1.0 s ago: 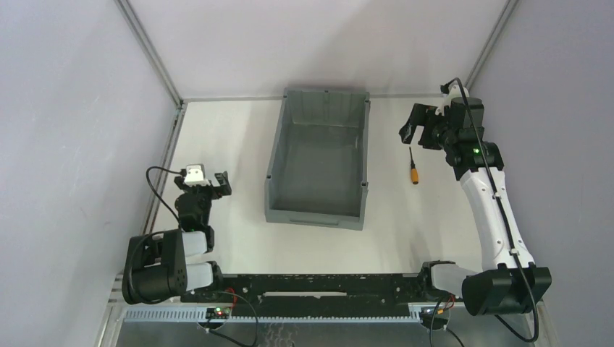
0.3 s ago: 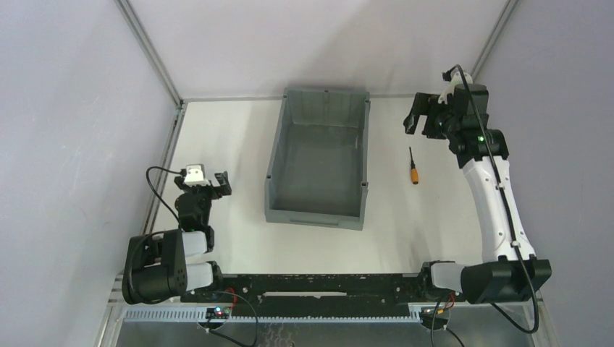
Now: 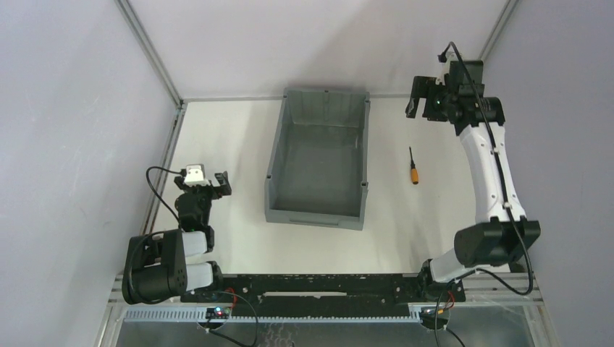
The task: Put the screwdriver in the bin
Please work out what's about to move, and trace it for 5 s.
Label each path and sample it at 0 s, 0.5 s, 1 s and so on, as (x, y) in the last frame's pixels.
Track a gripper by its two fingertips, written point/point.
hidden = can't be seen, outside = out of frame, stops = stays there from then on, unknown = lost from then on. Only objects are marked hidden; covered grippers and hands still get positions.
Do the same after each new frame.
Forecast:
orange-handled screwdriver: (413, 168) (413, 168) (413, 168) (413, 168) (413, 168) (413, 167) (407, 153) (402, 131) (398, 95) (363, 91) (341, 106)
right gripper: (410, 117)/(442, 121) (408, 133)/(438, 137) (404, 161)/(428, 163) (407, 170)/(424, 171) (410, 172)/(419, 173) (410, 173)/(418, 173) (404, 159)/(412, 161) (398, 135)/(407, 139) (394, 97)/(402, 104) (358, 95)/(367, 102) (335, 110)/(343, 116)

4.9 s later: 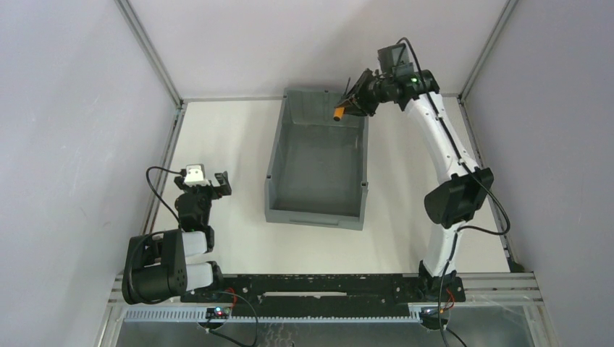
orange-handled screwdriver: (342, 102) (329, 130) (321, 152) (319, 161) stops
right gripper: (337, 106)/(345, 112) (323, 132)/(332, 137) (316, 155)/(325, 158) (315, 165)/(324, 166) (315, 167)/(326, 168) (311, 165)/(330, 167) (306, 134)/(332, 139) (317, 105)/(348, 108) (355, 103)/(389, 105) (402, 127)/(436, 133) (411, 169)/(443, 175)

